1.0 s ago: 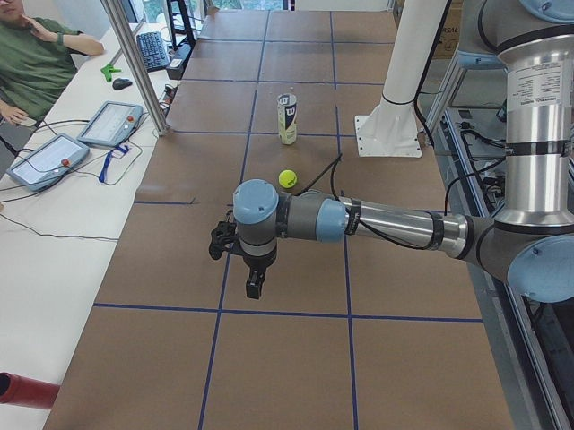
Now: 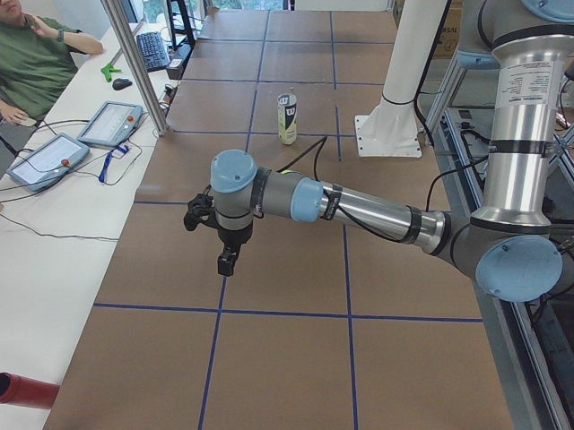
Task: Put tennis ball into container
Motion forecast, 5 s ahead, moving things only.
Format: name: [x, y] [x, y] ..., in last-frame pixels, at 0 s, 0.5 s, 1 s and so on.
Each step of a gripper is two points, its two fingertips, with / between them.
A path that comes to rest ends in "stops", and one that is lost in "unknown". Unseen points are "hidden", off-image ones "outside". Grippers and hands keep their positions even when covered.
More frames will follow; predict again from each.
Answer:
yellow tennis ball: [288, 179] [288, 179] [288, 179] [288, 179] [288, 179] [288, 179] [288, 179] [287, 173] [286, 164] [285, 155] [284, 128]
robot gripper: [225, 275]/[229, 267] [234, 245]/[237, 238] [244, 215]/[246, 208] [253, 185]/[254, 179] [270, 179]/[272, 173] [282, 181]/[284, 175] [288, 186]/[287, 177] [289, 181]/[288, 171] [288, 173]/[287, 162] [288, 165]/[287, 153] [288, 138]/[286, 127]

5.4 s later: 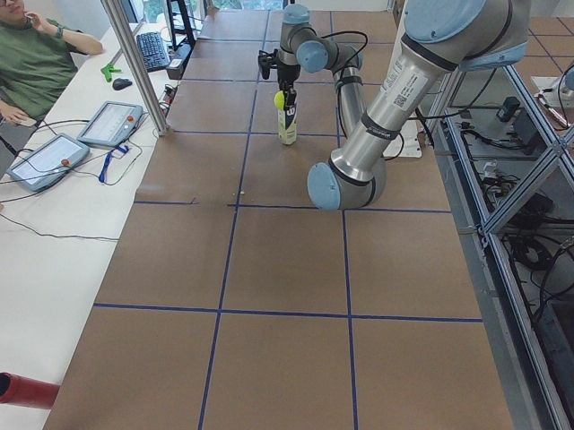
robot gripper: [288, 109]/[285, 99] [289, 99]/[286, 90] [290, 97]/[287, 88] [292, 98]/[289, 90] [282, 129]/[280, 121] [259, 195]/[259, 186] [236, 261]/[239, 251] [228, 297]/[232, 288] [236, 303]/[239, 293] [244, 309]/[247, 299] [248, 312]/[251, 302]

